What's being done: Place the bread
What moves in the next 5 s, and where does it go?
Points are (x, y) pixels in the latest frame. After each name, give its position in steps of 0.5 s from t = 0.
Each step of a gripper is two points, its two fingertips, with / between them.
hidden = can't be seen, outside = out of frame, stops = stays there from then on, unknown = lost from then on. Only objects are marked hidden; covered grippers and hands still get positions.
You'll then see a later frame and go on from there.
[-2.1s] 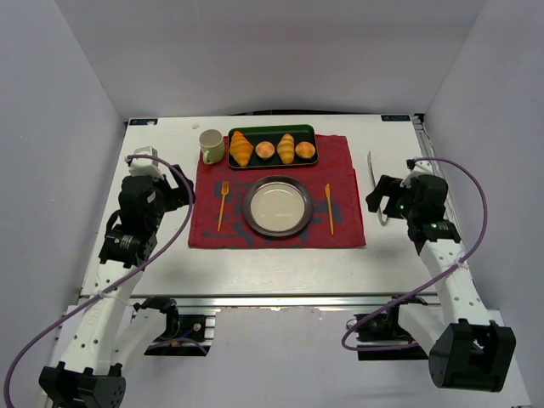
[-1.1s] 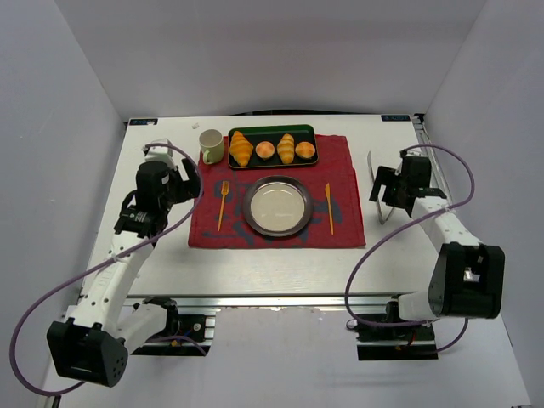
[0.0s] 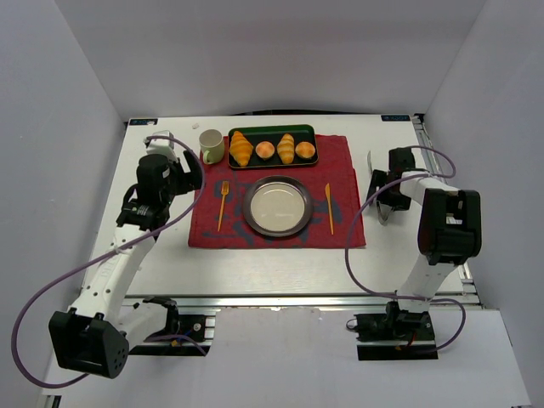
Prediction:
metal tongs: (387, 187) (389, 184) (389, 181) (390, 180) (379, 174) (348, 152) (312, 160) (305, 157) (302, 161) (297, 169) (298, 170)
robot's left gripper: (173, 175)/(201, 170) (171, 174)/(199, 169) (171, 174)/(199, 169) (171, 174)/(199, 169) (171, 174)/(199, 170) (170, 172)/(198, 167) (168, 174)/(196, 168) (158, 172)/(187, 165) (160, 175)/(189, 169) stops
robot's right gripper: (372, 203)/(394, 209) (377, 196)/(399, 202) (377, 192)/(400, 198) (380, 190)/(398, 194) (377, 179)/(396, 182) (348, 158)/(367, 159) (310, 166)/(326, 165) (306, 162)/(321, 161) (294, 169)/(308, 168) (296, 177)/(309, 176) (298, 182)/(306, 182)

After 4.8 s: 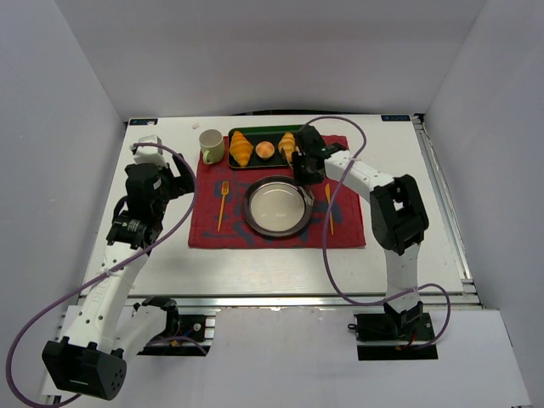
metal tongs: (298, 175) (298, 163) (304, 155) (290, 208) (287, 226) (288, 227) (289, 225) (317, 197) (370, 177) (389, 177) (383, 187)
striped oblong bread roll: (287, 147) (287, 146) (290, 134) (263, 186) (261, 207) (262, 211) stops
robot's left gripper: (159, 177)/(189, 171) (160, 177)/(189, 171) (161, 177)/(190, 172) (161, 182)/(191, 177) (163, 182)/(191, 176) (164, 182)/(193, 177) (164, 182)/(193, 177) (164, 183)/(193, 178) (165, 184)/(193, 179) (169, 181)/(197, 176) (172, 182)/(200, 178)
robot's right gripper: (298, 184)/(307, 183) (297, 173)/(305, 173) (302, 161)/(311, 160) (291, 218)/(299, 215) (288, 236)/(297, 233) (286, 238)/(299, 233) (287, 236)/(301, 231) (306, 212)/(311, 211) (380, 181)/(388, 183) (380, 188)/(389, 190) (372, 195)/(391, 199)

